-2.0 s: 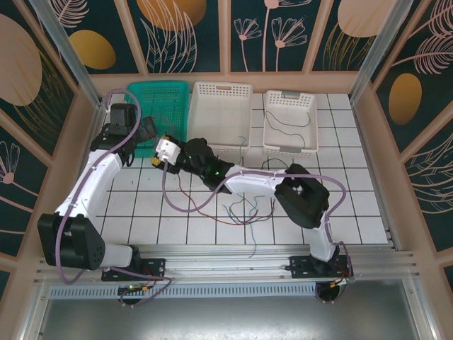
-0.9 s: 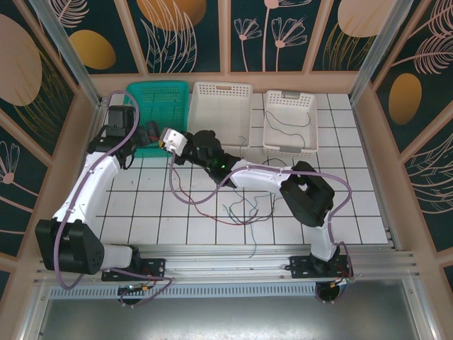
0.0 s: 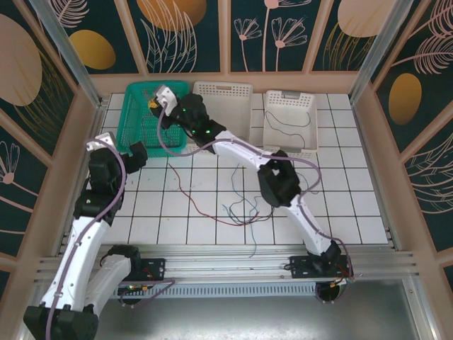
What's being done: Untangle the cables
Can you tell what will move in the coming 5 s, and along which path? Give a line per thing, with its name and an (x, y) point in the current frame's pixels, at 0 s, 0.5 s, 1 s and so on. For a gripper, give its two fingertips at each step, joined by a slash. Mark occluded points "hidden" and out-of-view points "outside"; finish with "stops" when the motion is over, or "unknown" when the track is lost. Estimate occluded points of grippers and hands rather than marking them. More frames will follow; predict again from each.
black cable: (268, 202) (268, 202) (268, 202) (268, 202) (268, 202) (268, 202) (268, 202) (266, 198) (252, 173) (239, 147) (236, 139)
thin black cable: (284, 181) (284, 181) (284, 181) (284, 181) (284, 181) (284, 181) (284, 181) (281, 181) (262, 183) (242, 184) (237, 184)
blue cable: (269, 205) (269, 205) (269, 205) (269, 205) (269, 205) (269, 205) (269, 205) (268, 205) (262, 200) (256, 195) (254, 193)
robot's left gripper: (109, 154)/(136, 144) (109, 153)/(135, 143) (110, 153)/(136, 143) (110, 153)/(136, 143) (135, 155)/(160, 149) (166, 169)/(191, 170) (168, 172)/(193, 173) (168, 173)/(193, 174) (173, 175)/(197, 176) (201, 168)/(221, 170) (223, 174)/(238, 182)
robot's right gripper: (150, 104)/(150, 104) (155, 130)/(155, 130) (154, 133)/(160, 128) (145, 109)/(158, 97) (172, 114)/(188, 101) (244, 160)/(263, 155) (264, 188)/(280, 190) (269, 192)/(273, 192) (262, 160)/(262, 160) (249, 148)/(249, 148) (244, 142)/(244, 142)

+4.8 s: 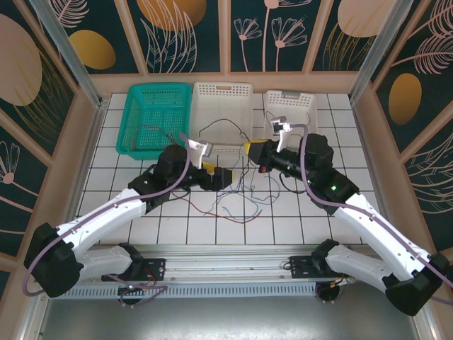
black cable: (236, 142) (234, 138) (231, 143) (229, 145) (254, 139) (279, 144) (299, 141) (311, 143) (321, 152) (308, 149) (294, 141)
thin black cable: (237, 185) (236, 184) (235, 186) (234, 186) (221, 175) (192, 159) (176, 159) (144, 161) (120, 160) (125, 169) (141, 176)
blue cable: (255, 193) (254, 193) (253, 193) (253, 193) (241, 187) (249, 167) (252, 170) stops
robot's left gripper: (217, 167)/(234, 173) (224, 173)/(237, 183) (230, 168)/(241, 177) (238, 171)/(241, 174) (226, 167)/(227, 167) (184, 148)/(185, 148) (167, 150)/(167, 150) (140, 147)/(140, 147) (101, 138)/(102, 138) (85, 134)/(85, 134) (127, 131)/(128, 131)
robot's right gripper: (246, 144)/(246, 144) (243, 144)/(243, 144) (240, 148)/(240, 148) (238, 150)/(238, 150) (255, 142)/(255, 142) (296, 144)/(296, 144) (316, 139)/(316, 139) (329, 140)/(329, 140) (333, 144)/(333, 144) (334, 148)/(334, 148) (306, 126)/(306, 126)

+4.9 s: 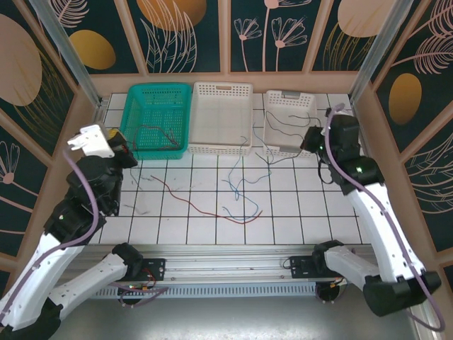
black cable: (296, 144) (289, 132) (289, 123) (294, 112) (293, 119) (292, 126) (288, 132) stops
thin black cable: (134, 176) (162, 176) (178, 176) (179, 176) (180, 176) (181, 176) (182, 176) (183, 176) (186, 171) (231, 151) (267, 139)
robot's left gripper: (114, 131)/(115, 130) (144, 131)/(144, 131) (156, 139)/(156, 139) (158, 138)/(158, 138) (160, 139)/(160, 139) (161, 139)/(162, 139) (162, 139)/(163, 139) (164, 140)/(164, 140) (169, 139)/(169, 139) (236, 91)/(237, 91) (286, 75)/(286, 75)
robot's right gripper: (312, 132)/(312, 132) (304, 117)/(304, 117) (309, 112)/(309, 112) (314, 99)/(314, 99) (307, 107)/(307, 107) (315, 117)/(315, 117) (303, 132)/(303, 132) (295, 132)/(300, 136) (299, 111)/(310, 119) (315, 111)/(329, 121) (335, 124)/(352, 134)

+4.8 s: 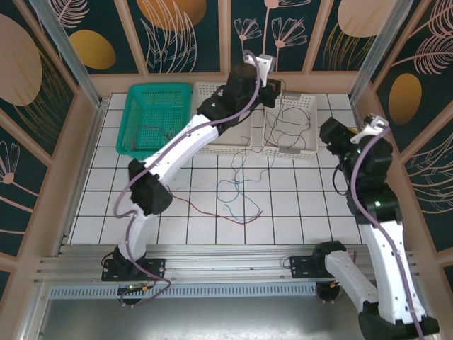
thin black cable: (266, 137) (268, 142) (270, 146) (273, 149) stops
blue cable: (250, 176) (250, 176) (250, 176) (250, 176) (250, 176) (250, 176) (251, 167) (250, 144) (228, 96) (225, 116) (225, 117)
robot's left gripper: (278, 82)/(278, 82) (293, 57)/(294, 57) (293, 96)/(293, 96) (275, 101)/(295, 104) (232, 94)/(258, 98) (178, 145)/(206, 152) (163, 150)/(191, 156) stops
robot's right gripper: (331, 119)/(347, 129) (330, 132)/(348, 141) (326, 139)/(343, 146) (313, 150)/(330, 156) (274, 178)/(287, 182) (257, 179)/(269, 182) (259, 172)/(261, 173) (265, 125)/(265, 125) (244, 71)/(244, 71) (225, 98)/(225, 98) (223, 118)/(235, 119)

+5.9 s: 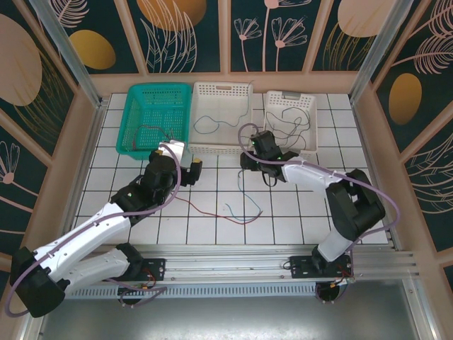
blue cable: (244, 188) (244, 183) (241, 167) (230, 101) (224, 109) (217, 118) (211, 127) stops
robot's left gripper: (168, 152)/(195, 160) (168, 153)/(196, 160) (168, 153)/(196, 160) (169, 153)/(196, 160) (169, 153)/(196, 160) (169, 153)/(196, 160) (171, 154)/(198, 162) (185, 168)/(210, 174) (183, 198)/(207, 200) (177, 211)/(201, 211) (177, 213)/(201, 213)
robot's right gripper: (245, 160)/(256, 160) (246, 162)/(246, 162) (243, 133)/(243, 133) (228, 66)/(228, 66) (222, 75)/(222, 75) (220, 113)/(230, 114) (251, 136)/(266, 136) (264, 162)/(278, 163) (262, 162)/(274, 163) (265, 157)/(268, 157) (266, 148)/(266, 148)

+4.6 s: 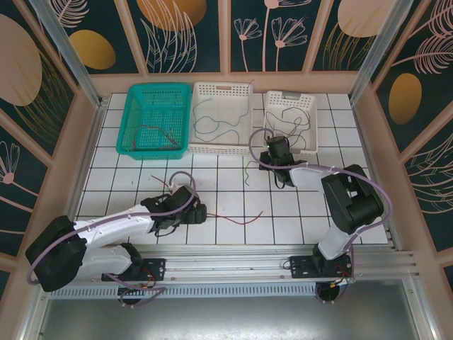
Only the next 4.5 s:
red cable: (205, 208) (205, 208) (207, 208) (209, 208) (207, 200) (203, 183) (198, 167) (183, 140) (147, 90) (151, 109)
thin black cable: (273, 149) (271, 140) (281, 130) stops
robot's left gripper: (176, 212)/(201, 212) (177, 212)/(201, 212) (190, 206)/(214, 207) (196, 208)/(219, 209) (201, 208)/(212, 209) (207, 206)/(208, 206) (206, 179)/(206, 179) (165, 117)/(165, 116) (143, 77)/(144, 77) (145, 99)/(146, 99)
robot's right gripper: (266, 156)/(267, 156) (267, 142)/(267, 142) (285, 113)/(285, 113) (293, 111)/(293, 111) (292, 113)/(292, 113) (291, 113)/(291, 113) (289, 118)/(295, 120) (290, 118)/(300, 123) (279, 120)/(291, 124) (282, 134)/(294, 137)

